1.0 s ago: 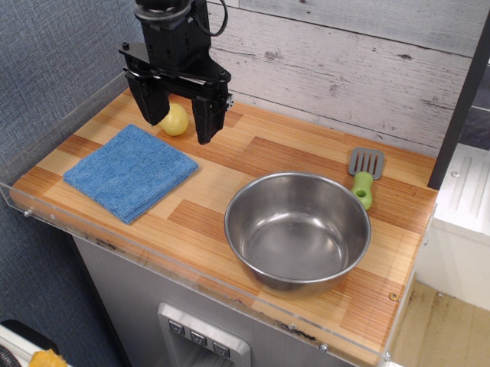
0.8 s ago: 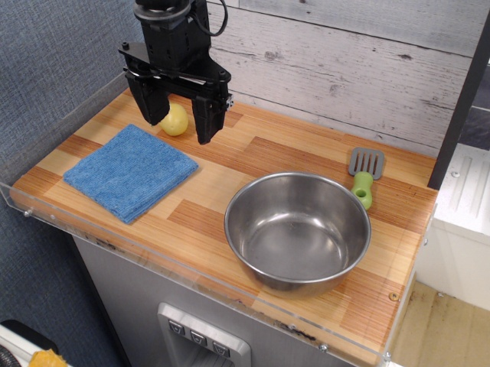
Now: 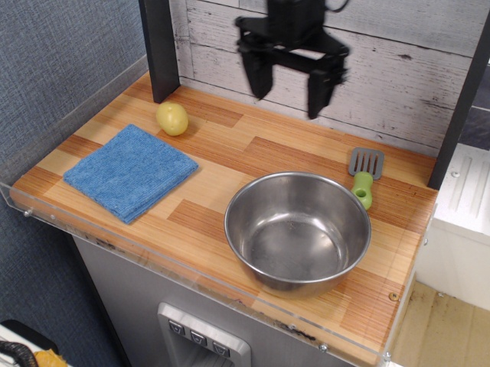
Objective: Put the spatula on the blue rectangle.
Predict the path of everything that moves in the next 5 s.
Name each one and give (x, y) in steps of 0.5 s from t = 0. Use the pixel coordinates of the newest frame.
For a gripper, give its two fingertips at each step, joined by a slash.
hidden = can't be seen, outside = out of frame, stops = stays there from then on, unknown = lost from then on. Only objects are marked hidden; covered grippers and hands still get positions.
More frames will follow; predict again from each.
gray spatula with green handle: (365, 176) (365, 176) (365, 176) (368, 177) (384, 182) (347, 161) (309, 140) (255, 116) (201, 93) (141, 69) (103, 80)
black robot gripper: (260, 99)/(312, 119) (309, 130)/(364, 151) (338, 177)/(391, 202) (343, 191)/(389, 214) (364, 199)/(387, 212) (326, 177)/(351, 190) (289, 155)/(315, 168) (234, 131)/(260, 142) (178, 106)/(205, 115) (117, 83)/(143, 92) (78, 94)/(103, 104)

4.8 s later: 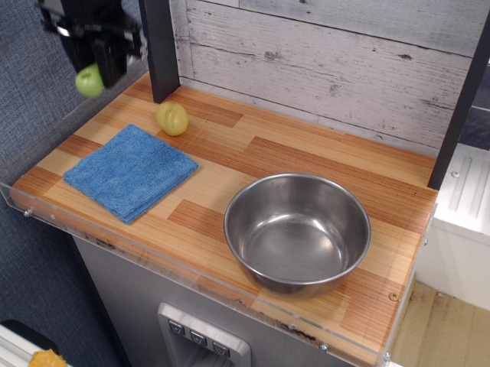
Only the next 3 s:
gray spatula with green handle: (109, 63) (98, 104) (107, 137) (116, 159) (121, 168) stops
black robot gripper: (84, 77)/(109, 86) (74, 118)/(99, 127) (83, 150)/(106, 159) (85, 157)/(117, 168) (90, 122)/(137, 138) (120, 101)/(171, 119) (142, 109)/(194, 128)

